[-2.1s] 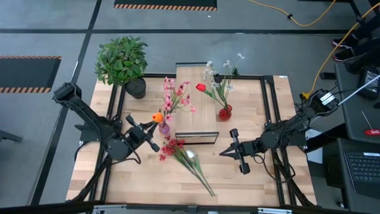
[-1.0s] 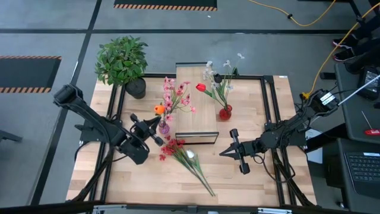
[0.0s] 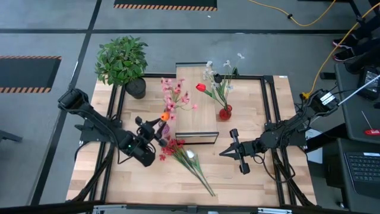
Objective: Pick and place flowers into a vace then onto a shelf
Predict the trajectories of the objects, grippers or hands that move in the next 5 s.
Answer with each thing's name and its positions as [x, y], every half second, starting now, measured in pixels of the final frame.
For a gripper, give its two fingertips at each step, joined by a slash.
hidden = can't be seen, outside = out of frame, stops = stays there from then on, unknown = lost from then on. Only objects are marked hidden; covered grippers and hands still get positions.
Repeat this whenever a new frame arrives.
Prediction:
robot's left gripper: [162, 118]/[166, 122] [159, 121]/[163, 126] [164, 142]/[166, 146] [176, 163]/[176, 163] [177, 177]/[177, 177] stops
robot's right gripper: [220, 155]/[220, 155] [220, 155]/[220, 155] [214, 160]/[213, 160] [209, 175]/[209, 175] [204, 182]/[204, 182] [202, 187]/[202, 180] [198, 186]/[199, 178] [197, 183]/[198, 176] [195, 185]/[197, 177] [195, 182]/[197, 174] [195, 181]/[197, 173]

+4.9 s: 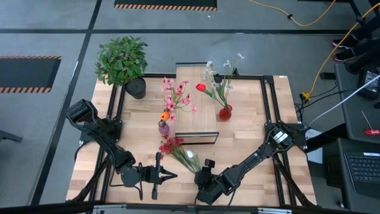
red flower bunch: [179, 157] [179, 157] [177, 159] [172, 166] [171, 168] [172, 165] [173, 153] [166, 143] [163, 144] [187, 156] [195, 153]
robot's left gripper: [177, 176]/[177, 176] [177, 175]/[177, 176] [177, 175]/[177, 176] [177, 175]/[177, 176] [177, 174]/[177, 175] [161, 169]/[161, 169] [156, 179]/[156, 179] [170, 173]/[170, 173] [179, 163]/[179, 164] [184, 152]/[184, 155] [193, 140]/[193, 148]
robot's right gripper: [195, 181]/[197, 173] [196, 180]/[198, 172] [196, 179]/[197, 174] [198, 176]/[198, 176] [202, 173]/[202, 173] [204, 169]/[204, 169] [213, 155]/[213, 155] [211, 142]/[211, 142] [205, 137]/[205, 137] [212, 143]/[212, 143] [218, 145]/[218, 145]

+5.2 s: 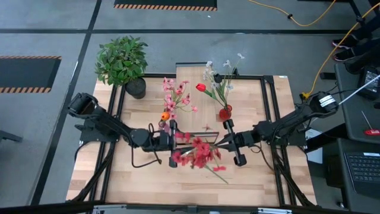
red flower bunch: [198, 152] [188, 153] [182, 152] [181, 152] [181, 152] [182, 139] [179, 141] [174, 147] [149, 148] [137, 125] [137, 117]
robot's left gripper: [195, 137]/[195, 147] [196, 139]/[195, 151] [200, 141]/[200, 153] [204, 141]/[204, 153] [204, 141]/[204, 153] [204, 145]/[204, 148] [204, 148]/[204, 148] [199, 148]/[199, 149] [174, 141]/[174, 142] [158, 129]/[158, 129] [154, 118]/[154, 119]
robot's right gripper: [216, 147]/[216, 147] [206, 146]/[206, 146] [201, 147]/[201, 147] [201, 147]/[201, 147] [201, 147]/[201, 147] [201, 147]/[201, 147] [201, 150]/[200, 146] [205, 152]/[203, 144] [205, 145]/[205, 144] [206, 149]/[206, 148] [206, 149]/[206, 149]

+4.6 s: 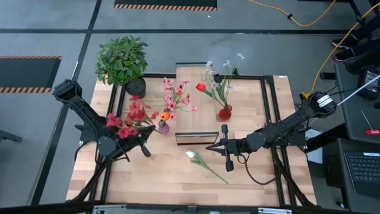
red flower bunch: [134, 121] [138, 116] [142, 112] [146, 109] [152, 108] [153, 109] [149, 113] [145, 119] stops
robot's left gripper: [155, 126]/[156, 126] [155, 116]/[155, 117] [158, 114]/[158, 114] [159, 117]/[159, 117] [161, 117]/[161, 117] [162, 118]/[163, 118] [161, 119]/[163, 121] [159, 121]/[164, 127] [158, 120]/[162, 126] [156, 123]/[160, 129] [153, 126]/[156, 133]

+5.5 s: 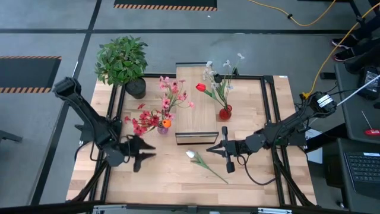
robot's left gripper: [156, 149]/[156, 154] [160, 168]/[160, 168] [166, 186]/[166, 186] [165, 195]/[165, 195] stops
robot's right gripper: [207, 151]/[207, 151] [213, 167]/[213, 167] [216, 179]/[216, 179] [216, 189]/[216, 189] [215, 186]/[215, 186] [213, 178]/[214, 173] [212, 179]/[214, 171] [210, 174]/[212, 167] [210, 174]/[213, 167] [212, 172]/[213, 171] [213, 172]/[213, 172]

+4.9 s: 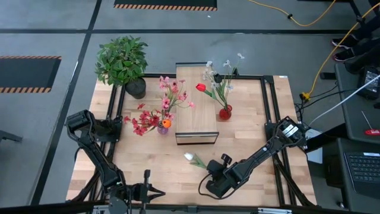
white tulip: [201, 165] [200, 164] [199, 164] [198, 164] [202, 162] [205, 159] [201, 153] [198, 148] [198, 149] [198, 148] [197, 152]
robot's left gripper: [165, 193]/[165, 194] [165, 193]/[165, 194] [167, 187]/[167, 188] [179, 169]/[181, 176] [189, 164]/[190, 173] [200, 157]/[201, 167] [204, 152]/[204, 161] [206, 146]/[207, 156] [207, 148]/[207, 156] [207, 150]/[207, 153] [207, 152]/[207, 153]
robot's right gripper: [213, 172]/[213, 172] [213, 171]/[213, 171] [214, 168]/[214, 168] [211, 169]/[211, 169] [212, 164]/[212, 164] [212, 161]/[212, 161] [208, 156]/[208, 156] [206, 151]/[206, 151] stops

